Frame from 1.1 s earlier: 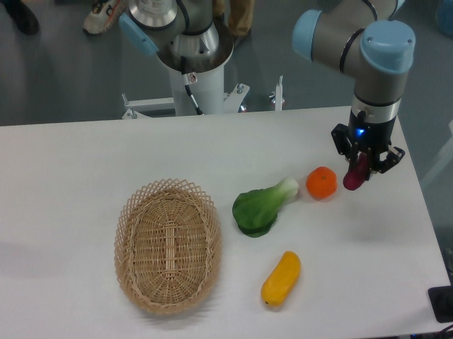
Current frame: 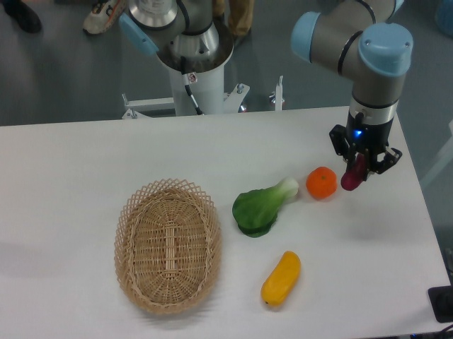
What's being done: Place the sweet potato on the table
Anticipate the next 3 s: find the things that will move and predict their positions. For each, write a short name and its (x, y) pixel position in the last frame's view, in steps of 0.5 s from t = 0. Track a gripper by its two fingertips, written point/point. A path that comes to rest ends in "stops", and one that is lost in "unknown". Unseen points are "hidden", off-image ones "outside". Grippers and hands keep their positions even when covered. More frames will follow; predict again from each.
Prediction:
purple sweet potato: (355, 172) (354, 203) (340, 235) (328, 242) (324, 243) stops
gripper: (363, 176)/(352, 171) (366, 200)/(356, 195) (348, 241)/(338, 237) (333, 247)/(323, 242) (346, 251)/(315, 236) (374, 253)/(334, 236) (409, 186)/(368, 166)

